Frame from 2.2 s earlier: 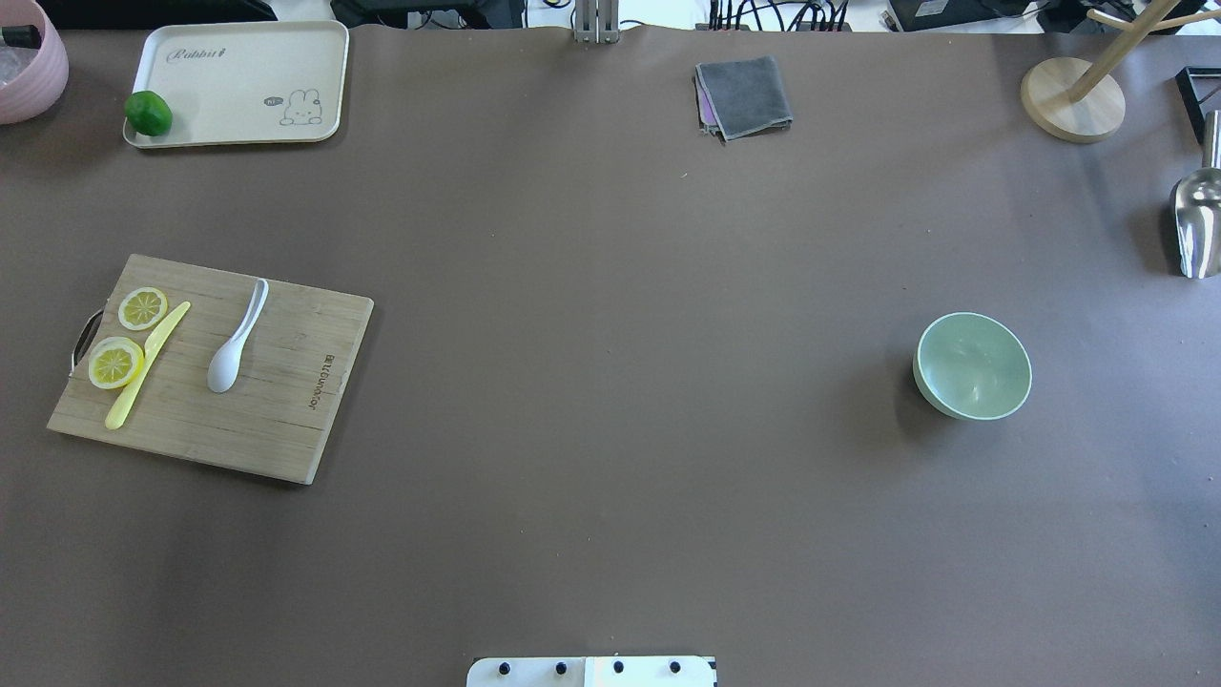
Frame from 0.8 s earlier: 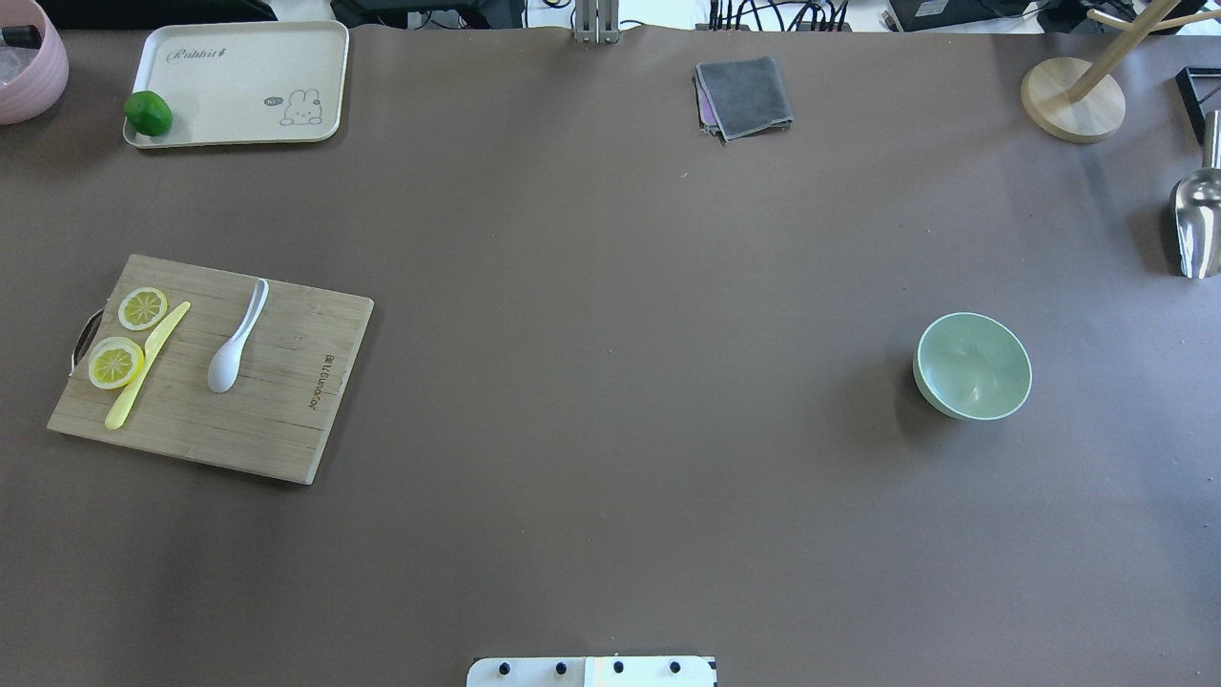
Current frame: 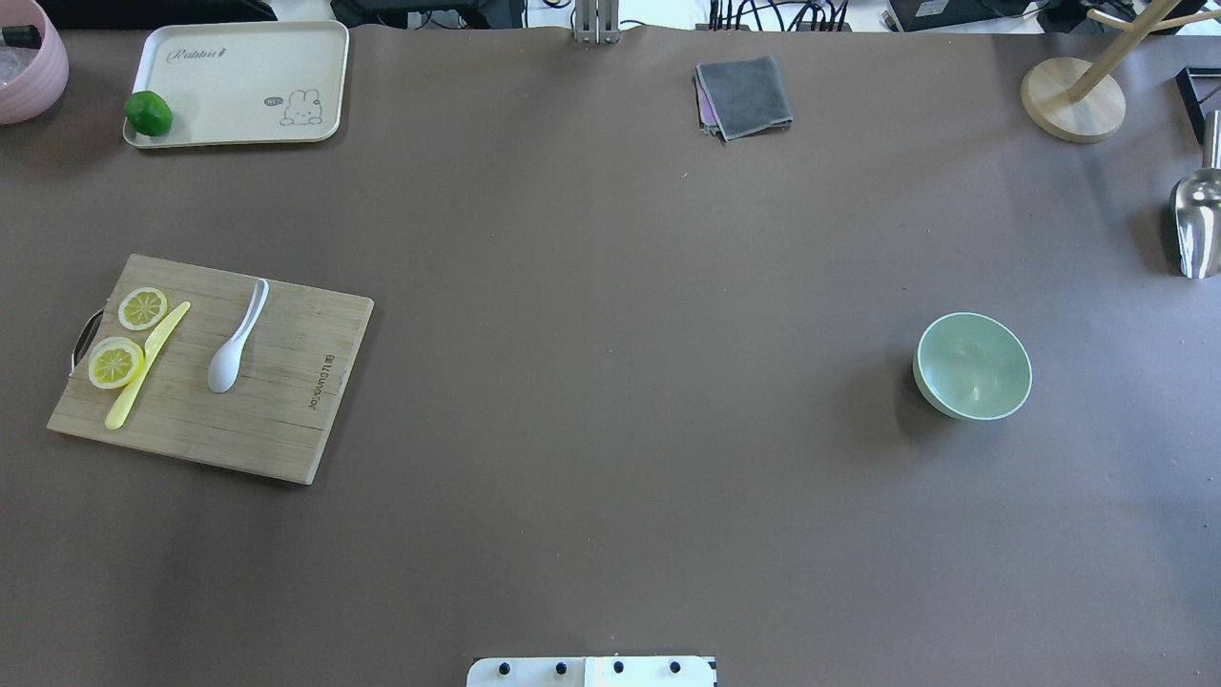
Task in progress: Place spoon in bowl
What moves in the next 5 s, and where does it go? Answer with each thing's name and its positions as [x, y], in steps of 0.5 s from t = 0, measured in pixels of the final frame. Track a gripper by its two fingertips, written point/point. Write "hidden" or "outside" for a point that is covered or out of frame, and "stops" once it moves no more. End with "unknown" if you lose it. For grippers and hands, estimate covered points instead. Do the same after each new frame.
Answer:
light green bowl: [973, 366] [973, 366] [973, 366] [973, 366] [973, 366] [972, 366] [966, 366] [938, 366] [862, 336] [763, 292] [666, 265]
robot's right gripper: outside [1161, 305]/outside [1060, 300]/[1126, 294] [1014, 328]/[1077, 325] [990, 353]/[1052, 348] [981, 370]/[1034, 365] [981, 374]/[1015, 372] [980, 378]/[983, 379] [911, 348]/[914, 349] [819, 298]/[822, 299] [708, 280]/[711, 281]

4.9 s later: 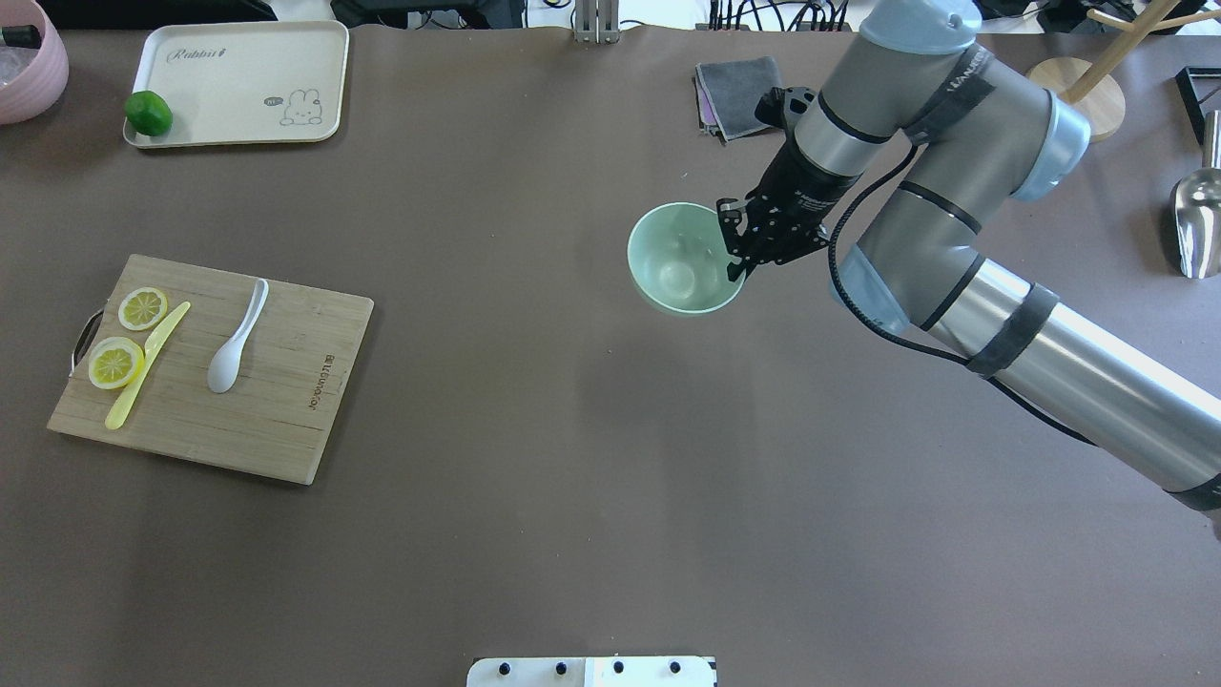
light green bowl: [687, 258] [607, 294] [563, 341] [565, 356] [571, 356] [569, 345] stops
robot's left gripper: outside outside outside [47, 317]/[115, 307] [104, 330]/[172, 321] [131, 344]/[200, 335] [136, 349]/[205, 339] [191, 380]/[261, 372] [202, 399]/[271, 407] [164, 363]/[232, 385] [179, 348]/[245, 372]
robot's right gripper: [730, 278]/[733, 278] [650, 314]/[653, 314] [612, 357]/[615, 357] [613, 371]/[617, 371] [621, 377]/[625, 377] [619, 355]/[637, 359] [606, 326]/[667, 341] [618, 307]/[683, 326] [630, 299]/[695, 320] [638, 301]/[702, 321] [640, 306]/[705, 326]

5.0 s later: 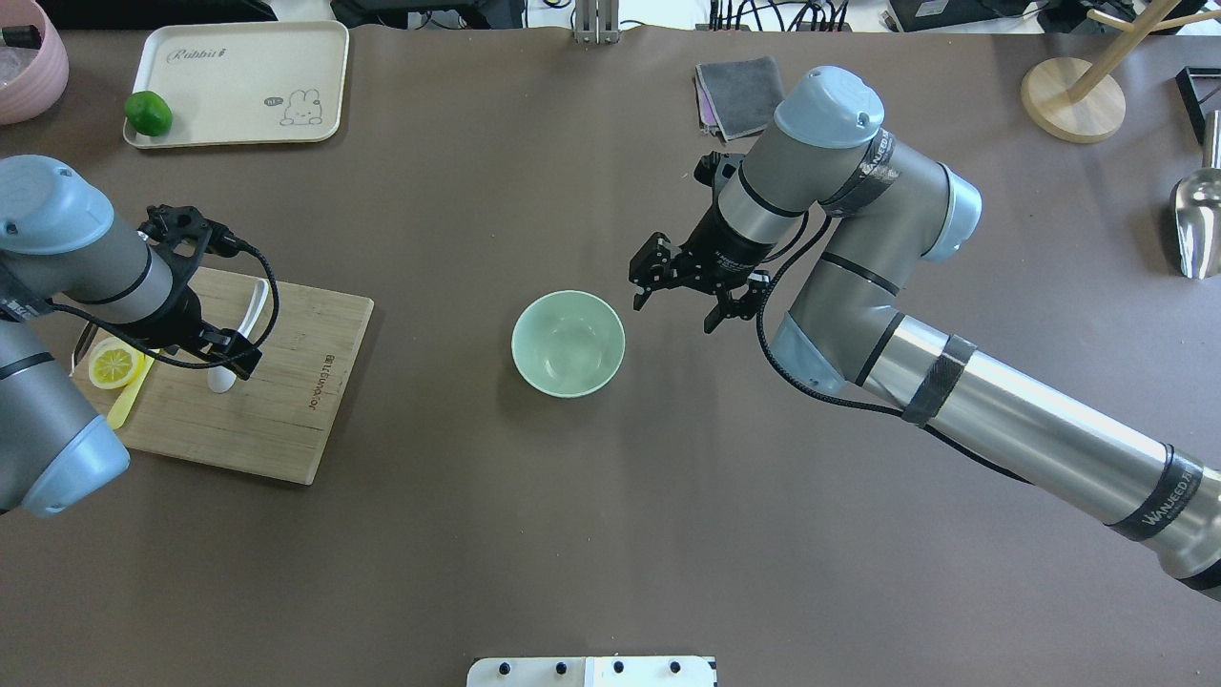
white soup spoon: [237, 340] [237, 340] [237, 340] [237, 340] [237, 340] [237, 340] [238, 341] [247, 336] [270, 311] [349, 306] [459, 329]
robot's left gripper: [179, 348]/[245, 372] [187, 346]/[252, 369] [198, 345]/[255, 367] [198, 347]/[254, 369] [198, 349]/[253, 370] [202, 349]/[255, 369] [222, 353]/[251, 363] [233, 350]/[256, 359] [250, 327]/[276, 335] [327, 316]/[355, 317] [450, 361]/[477, 355]
robot's right gripper: [640, 306]/[705, 326] [640, 306]/[704, 326] [639, 309]/[703, 329] [649, 296]/[713, 317] [710, 246]/[774, 274] [781, 220]/[842, 241] [830, 204]/[892, 217] [892, 190]/[961, 184] [1026, 217]/[1100, 185] [1165, 254]/outside outside

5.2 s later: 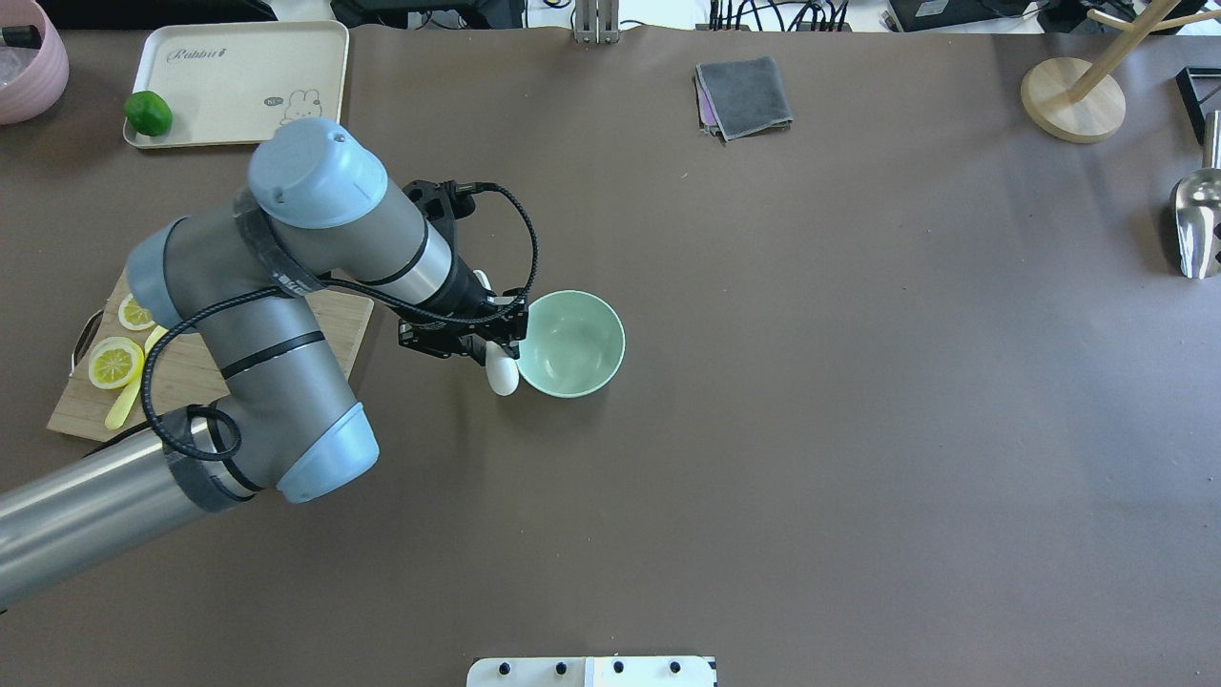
white soup spoon: [494, 338] [528, 327] [546, 319] [560, 308] [560, 315] [563, 328] stops
robot's left gripper: [482, 359]/[509, 353] [523, 347]/[549, 341] [541, 337]/[566, 330] [549, 328]/[576, 321] [495, 338]/[564, 321] [393, 307]/[466, 288] [201, 246]/[286, 247] outside/[44, 221] outside outside outside

